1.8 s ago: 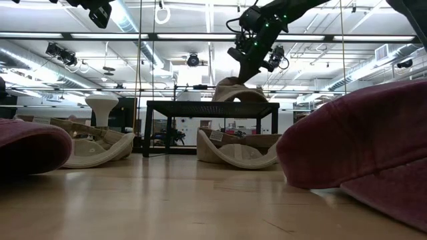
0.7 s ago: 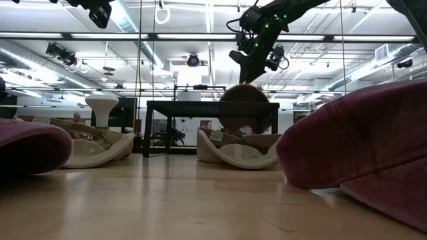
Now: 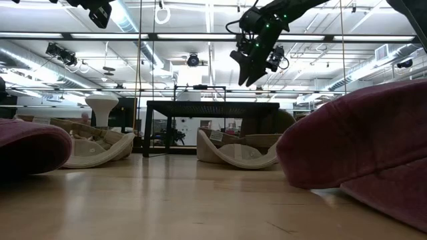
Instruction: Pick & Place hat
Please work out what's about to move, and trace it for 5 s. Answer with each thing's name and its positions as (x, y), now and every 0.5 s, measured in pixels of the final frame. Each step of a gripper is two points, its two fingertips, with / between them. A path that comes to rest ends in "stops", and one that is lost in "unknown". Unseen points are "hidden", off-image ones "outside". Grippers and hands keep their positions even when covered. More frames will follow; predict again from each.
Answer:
tan baseball cap: (268, 127) (268, 127) (268, 127) (268, 127) (268, 127) (268, 127) (268, 124) (269, 108) (270, 91) (264, 80) (247, 75)
robot's right gripper: (238, 84)/(245, 86) (253, 90)/(259, 91) (267, 94)/(272, 95) (270, 96)/(271, 97) (268, 102)/(264, 100) (264, 111)/(259, 108) (264, 112)/(263, 112) (277, 99)/(277, 99) (284, 67)/(284, 67) (257, 50)/(257, 50) (246, 62)/(246, 62)

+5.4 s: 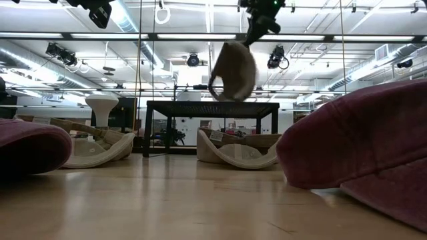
tan baseball cap: (234, 71) (239, 76) (240, 81) (238, 85) (238, 90) (239, 93) (243, 97) (238, 96) (236, 99) stops
robot's right gripper: (244, 46)/(244, 46) (246, 47)/(246, 47) (240, 61)/(240, 61) (228, 69)/(228, 69) (227, 77)/(227, 77) (224, 79)/(224, 79) (224, 86)/(224, 86) (219, 83)/(219, 83) (218, 83)/(220, 83) (219, 67)/(222, 68) (223, 59)/(226, 60)

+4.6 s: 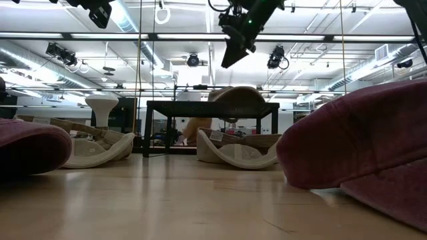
tan baseball cap: (240, 149) (240, 149) (240, 149) (240, 149) (240, 149) (240, 149) (239, 149) (238, 149) (230, 147) (223, 136) (219, 113)
robot's right gripper: (222, 65)/(224, 66) (228, 56)/(230, 58) (250, 52)/(253, 60) (273, 74)/(278, 88) (275, 98)/(284, 113) (274, 123)/(285, 135) (273, 131)/(284, 141) (271, 135)/(279, 144) (274, 139)/(274, 140) (262, 120)/(262, 120) (248, 81)/(248, 81)

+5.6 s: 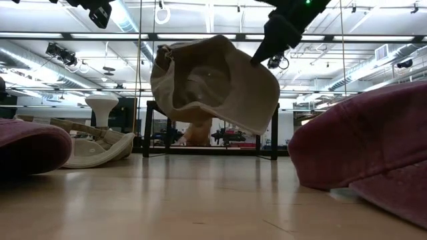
tan baseball cap: (214, 84) (221, 59) (218, 43) (177, 45) (149, 55) (166, 73) (172, 96) (172, 110) (171, 125) (170, 132) (170, 133)
robot's right gripper: (251, 62)/(251, 62) (258, 28)/(258, 28) (263, 4)/(263, 4) (246, 17)/(246, 17) (204, 15)/(204, 15) (220, 38)/(220, 38) (216, 59)/(216, 58) (215, 79)/(215, 68) (221, 101)/(216, 88) (206, 93)/(201, 82) (203, 140)/(198, 126)

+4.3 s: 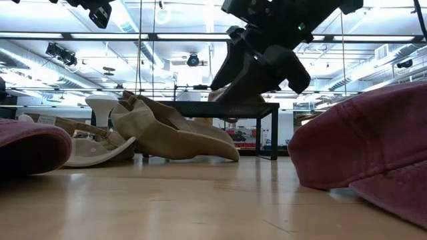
tan baseball cap: (169, 131) (170, 132) (170, 134) (171, 135) (179, 90) (191, 35) (198, 20) (209, 56) (231, 107) (236, 119) (226, 123)
robot's right gripper: (219, 101)/(212, 87) (202, 120)/(197, 107) (206, 151)/(203, 138) (210, 144)/(210, 143) (221, 86)/(221, 85) (237, 12)/(237, 12) outside outside (279, 60)/(279, 62) (273, 73)/(274, 81) (257, 76)/(259, 106)

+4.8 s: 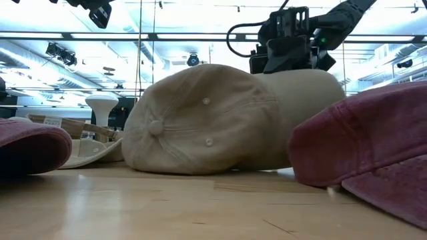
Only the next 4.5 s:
tan baseball cap: (231, 120) (219, 127) (206, 135) (202, 138) (202, 138) (202, 138) (203, 138) stops
robot's right gripper: (265, 74)/(266, 97) (251, 86)/(255, 112) (253, 78)/(256, 97) (261, 49)/(249, 66) (224, 28)/(215, 45) (217, 104)/(210, 106) (222, 130)/(214, 129) (223, 131)/(221, 131) (211, 104)/(204, 105) (187, 65)/(180, 68)

